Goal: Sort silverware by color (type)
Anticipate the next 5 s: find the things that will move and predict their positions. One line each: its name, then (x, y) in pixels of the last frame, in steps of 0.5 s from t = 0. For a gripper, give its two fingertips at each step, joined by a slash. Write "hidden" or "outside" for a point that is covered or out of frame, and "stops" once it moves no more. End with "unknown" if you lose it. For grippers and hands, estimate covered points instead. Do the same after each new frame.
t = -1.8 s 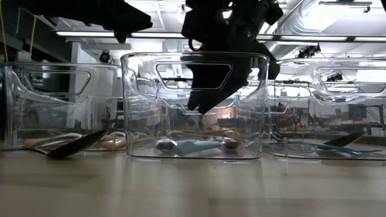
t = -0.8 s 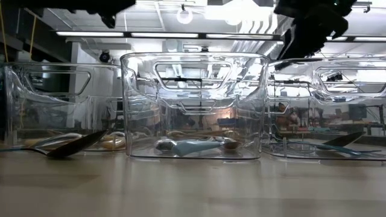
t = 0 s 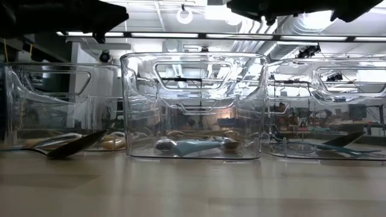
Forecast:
robot's left gripper: (128, 15)/(126, 11) (127, 12)/(125, 7) (127, 12)/(125, 8) (127, 12)/(125, 8) (127, 12)/(125, 7) (127, 12)/(125, 7) (127, 12)/(125, 7) (128, 7)/(125, 2) outside outside outside
robot's right gripper: (228, 5)/(231, 9) (222, 18)/(225, 21) (222, 18)/(225, 20) (222, 18)/(225, 20) (222, 18)/(225, 21) (222, 18)/(225, 21) (222, 19)/(225, 21) (222, 19)/(225, 22) (222, 24)/(225, 26) (223, 29)/(226, 31) (223, 29)/(226, 31)

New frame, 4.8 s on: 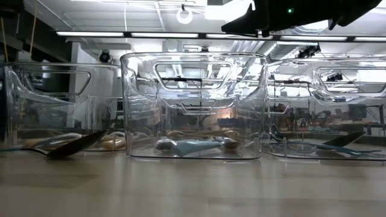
metal spoon with teal handle: (49, 147) (49, 147) (49, 147) (49, 147) (50, 147) (51, 147) (53, 149) (53, 149) (53, 149) (55, 150) (55, 153)
robot's left gripper: outside outside outside outside outside outside outside (14, 135)/(14, 135) (28, 141)/(28, 141) (43, 144)/(43, 144) (39, 159)/(39, 159)

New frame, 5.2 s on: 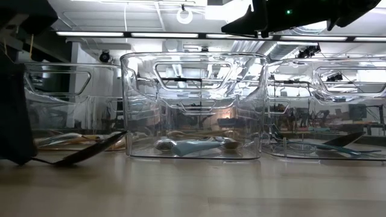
metal spoon with teal handle: (54, 155) (32, 166) (23, 168) (21, 168) (21, 168) (21, 168) (21, 168) (21, 168) (21, 168) (23, 169) hidden
robot's left gripper: (33, 160)/(33, 160) outside (14, 140)/(14, 140) outside outside outside outside outside outside outside outside

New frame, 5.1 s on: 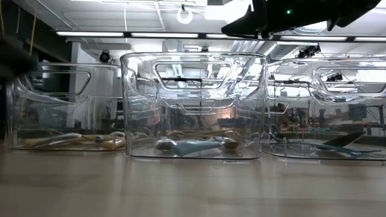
metal spoon with teal handle: hidden hidden (131, 14) (136, 25) (141, 26) (149, 27) (150, 27) (154, 28) (173, 30) (179, 28) (180, 26)
robot's left gripper: outside outside (139, 7)/(139, 7) (138, 23)/(138, 23) (147, 22)/(147, 22) (153, 26)/(153, 26) (153, 24)/(153, 24) (154, 27)/(154, 27) (174, 33)/(174, 33) (181, 29)/(181, 29) (181, 27)/(181, 27)
robot's right gripper: (223, 31)/(226, 33) (223, 31)/(226, 34) (223, 31)/(226, 33) (223, 32)/(226, 36) (215, 52)/(220, 55) (212, 48)/(217, 52) (212, 48)/(217, 52) (209, 37)/(213, 42) (207, 25)/(208, 32) (200, 23)/(201, 31) (185, 19)/(185, 27)

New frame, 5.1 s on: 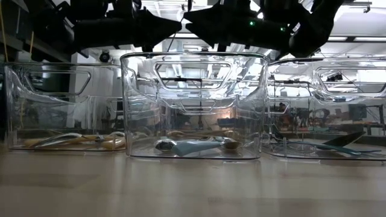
metal spoon with teal handle: (180, 25) (179, 25) (182, 26) (185, 26) (188, 26) (188, 26) (191, 25) (216, 24) (239, 25) (238, 25) (238, 21)
robot's left gripper: (181, 27)/(181, 26) (181, 26)/(181, 26) (181, 26)/(181, 26) (189, 31)/(189, 31) (189, 30)/(189, 30) (189, 30)/(189, 30) (187, 34)/(186, 30) (146, 19)/(144, 11) (137, 18)/(135, 10) stops
robot's right gripper: (185, 18)/(186, 26) (185, 16)/(185, 24) (185, 16)/(185, 25) (181, 18)/(182, 26) (182, 17)/(182, 24) (182, 20)/(182, 21) (182, 23)/(182, 23) (209, 27)/(209, 27) (232, 20)/(232, 20) (232, 21)/(232, 21) (225, 18)/(225, 18)

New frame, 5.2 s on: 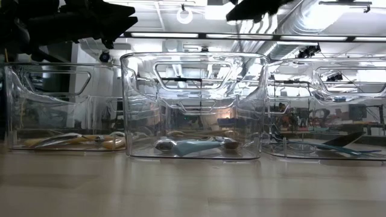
metal spoon with teal handle: (237, 17) (277, 32) (309, 80) (317, 107) (323, 125) (323, 129) (321, 131) (318, 136) (315, 142) (319, 144) (321, 144)
clear bin with yellow cutlery: (74, 107) (74, 107) (74, 107) (74, 107) (68, 107) (59, 107) stops
clear bin with light blue cutlery: (195, 105) (195, 105) (195, 105) (195, 105) (190, 104) (185, 104) stops
robot's right gripper: (226, 20)/(226, 20) (256, 21)/(256, 21) (291, 84)/(291, 84) (289, 103)/(289, 103) (291, 130)/(291, 131) (289, 131)/(290, 132) (289, 131)/(290, 132) (289, 132)/(290, 132) (288, 131)/(292, 133) (285, 129)/(295, 135) (273, 98)/(280, 106)

